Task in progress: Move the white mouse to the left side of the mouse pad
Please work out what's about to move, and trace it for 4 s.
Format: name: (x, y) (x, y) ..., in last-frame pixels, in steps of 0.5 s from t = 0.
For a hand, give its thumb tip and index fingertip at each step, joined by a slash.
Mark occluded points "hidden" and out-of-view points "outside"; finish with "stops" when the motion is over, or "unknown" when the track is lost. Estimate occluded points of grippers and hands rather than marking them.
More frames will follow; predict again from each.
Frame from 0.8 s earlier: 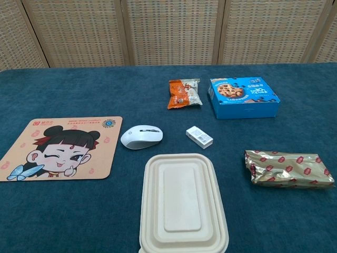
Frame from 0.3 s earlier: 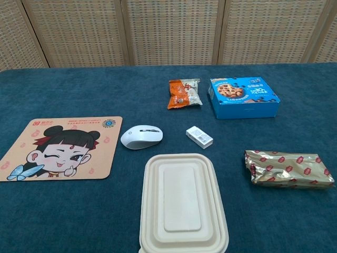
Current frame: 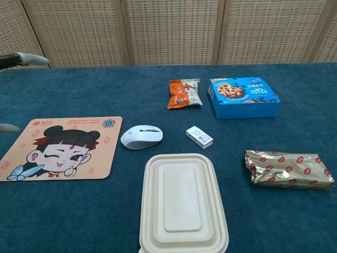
white computer mouse: (142, 137) (142, 137) (142, 137) (141, 135) (122, 122) (72, 120) (49, 134) (57, 141) (58, 142)
five-fingered robot hand: (19, 129)/(48, 62) (93, 140)/(116, 87) (132, 149)/(150, 106) (140, 149)/(151, 117) (125, 134)/(128, 109) (79, 129)/(76, 108) (57, 140)/(51, 122) (61, 150)/(52, 120) (55, 134)/(43, 95)

